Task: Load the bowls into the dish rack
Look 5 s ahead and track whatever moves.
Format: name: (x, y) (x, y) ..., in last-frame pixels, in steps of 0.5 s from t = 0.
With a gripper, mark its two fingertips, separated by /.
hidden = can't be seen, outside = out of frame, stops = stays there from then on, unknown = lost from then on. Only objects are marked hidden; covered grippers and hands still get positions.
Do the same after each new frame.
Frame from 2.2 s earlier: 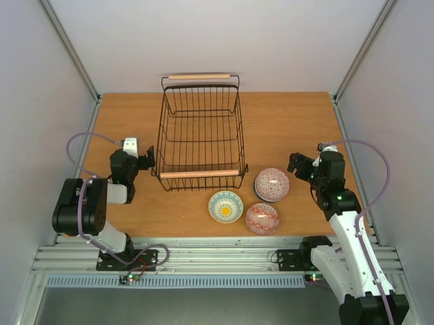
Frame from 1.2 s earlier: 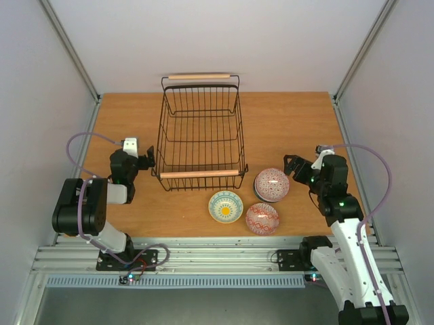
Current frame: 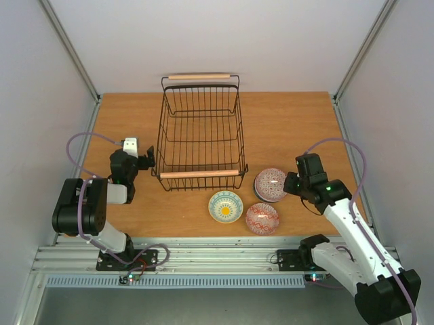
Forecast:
floral bowl with dotted white exterior: (272, 184) (273, 183) (272, 183) (276, 177) (276, 149) (246, 118) (223, 119) (202, 126) (186, 131) (184, 136) (184, 138)
robot's left gripper: (130, 146)/(153, 147) (130, 146)/(153, 147) (130, 146)/(153, 147) (130, 146)/(153, 147) (128, 146)/(151, 146) (120, 128)/(145, 130) (146, 105)/(161, 111) (175, 129)/(184, 132) (182, 133)/(183, 133) (184, 137)/(185, 137) (187, 136)/(187, 137)
robot's right gripper: (279, 179)/(288, 180) (281, 182)/(282, 182) (282, 180)/(283, 180) (285, 175)/(285, 175) (287, 148)/(287, 148) (255, 110)/(255, 109) (223, 109)/(223, 109) (208, 119)/(208, 119) (187, 124)/(187, 124) (186, 133)/(195, 125) (195, 137)/(210, 121)

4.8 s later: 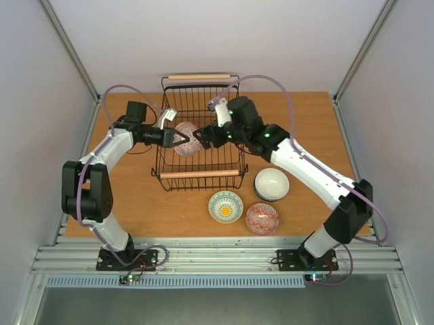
floral bowl with dotted white exterior: (186, 139) (181, 137) (182, 139) (181, 138) (181, 137) (180, 136) (180, 134) (178, 133) (191, 125) hidden (207, 106)
robot's left gripper: (188, 138)/(189, 139) (185, 137)/(185, 137) (185, 138)/(185, 139) (185, 137)/(185, 137) (185, 137)/(184, 137) (184, 138)/(184, 138) (184, 133)/(184, 134) (182, 134)/(181, 137) (168, 129)/(178, 132) (137, 126)/(157, 128) (135, 125)/(155, 127)
robot's right gripper: (189, 137)/(205, 121) (198, 133)/(215, 121) (205, 123)/(215, 117) (192, 135)/(205, 123) (181, 149)/(189, 138) (179, 149)/(185, 142) (177, 146)/(185, 137) (175, 145)/(183, 133) (181, 136)/(192, 124) (187, 120)/(199, 107) (198, 118)/(206, 104)

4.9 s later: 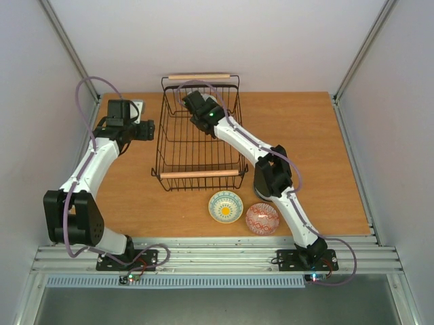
floral bowl with dotted white exterior: (205, 105) (218, 111) (222, 119) (220, 126) stops
robot's left gripper: (135, 124)/(155, 127) (137, 125)/(157, 127) (139, 126)/(158, 128) (139, 126)/(158, 129) (140, 126)/(159, 129) (144, 127)/(162, 130) stops
robot's right gripper: (196, 117)/(204, 103) (211, 119)/(217, 104) (216, 130)/(221, 115) (212, 135)/(221, 115) (203, 122)/(217, 102) (227, 129)/(244, 119) (233, 178)/(240, 174) (238, 201)/(244, 198) (230, 203)/(235, 200) (223, 222)/(228, 218) (233, 221)/(239, 218)

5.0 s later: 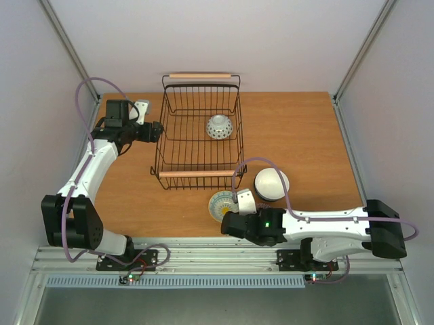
red patterned bowl with blue zigzag exterior: (262, 219) (262, 219) (262, 219) (262, 219) (262, 219) (259, 221) (249, 205) (213, 156) (187, 136) (186, 130) (180, 134)
robot's left gripper: (145, 124)/(163, 128) (145, 124)/(163, 128) (145, 124)/(163, 128) (145, 125)/(164, 129) (145, 125)/(164, 129) (145, 125)/(164, 129) (147, 125)/(165, 129) (148, 124)/(166, 129) (155, 127)/(172, 133) (160, 127)/(174, 134) (164, 129)/(171, 132)
robot's right gripper: (234, 221)/(239, 218) (239, 217)/(245, 214) (256, 218)/(262, 217) (274, 225)/(280, 225) (271, 229)/(277, 229) (269, 228)/(270, 228) (261, 210)/(262, 210) (220, 152)/(221, 151) (190, 124)/(191, 124) (191, 119)/(192, 118) (182, 124)/(183, 123)

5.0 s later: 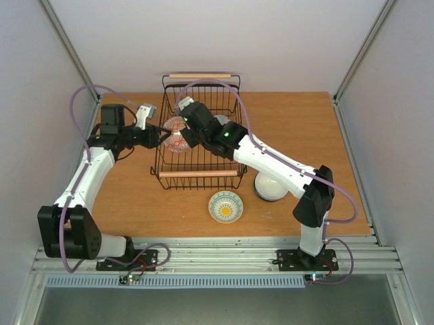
red patterned bowl with blue zigzag exterior: (179, 134) (176, 138) (171, 136) (173, 138) (173, 139) (173, 137) (182, 121) (190, 117) (190, 122) hidden hidden
robot's left gripper: (164, 129)/(170, 132) (168, 133)/(168, 134) (165, 132)/(165, 132) (169, 133)/(169, 134) (169, 134)/(170, 134) (167, 132)/(168, 133) (151, 125)/(163, 129) (144, 125)/(158, 128) stops
robot's right gripper: (182, 124)/(182, 124) (175, 133)/(181, 126) (182, 135)/(196, 119) (177, 142)/(185, 130) (174, 147)/(179, 137) (174, 145)/(178, 138) (172, 126)/(182, 115) (184, 134)/(193, 121) (182, 130)/(188, 116) (182, 132)/(187, 113) (175, 129)/(184, 107)

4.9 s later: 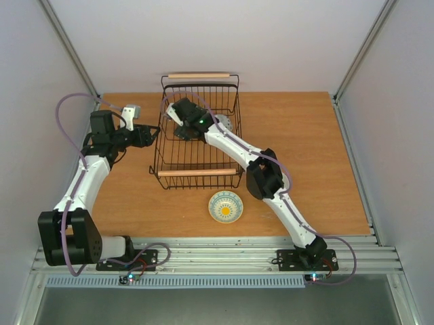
teal and yellow sun bowl: (226, 207) (226, 207) (226, 207) (226, 207) (226, 207) (226, 207) (224, 209) (226, 208) (226, 193) (210, 159) (196, 140)
robot's left gripper: (145, 126)/(159, 128) (146, 126)/(160, 129) (147, 126)/(160, 129) (147, 127)/(161, 129) (147, 127)/(161, 129) (147, 127)/(161, 129) (147, 127)/(161, 129) (147, 127)/(161, 129) (147, 127)/(161, 130) (150, 126)/(163, 130) (161, 127)/(168, 135)
robot's right gripper: (176, 131)/(184, 109) (192, 122)/(209, 102) (233, 145)/(248, 136) (242, 180)/(250, 177) (239, 200)/(247, 198) (232, 207)/(239, 205) (232, 210)/(236, 209) (236, 211)/(236, 211) (240, 189)/(240, 189) (218, 154)/(218, 154) (199, 125)/(199, 125)

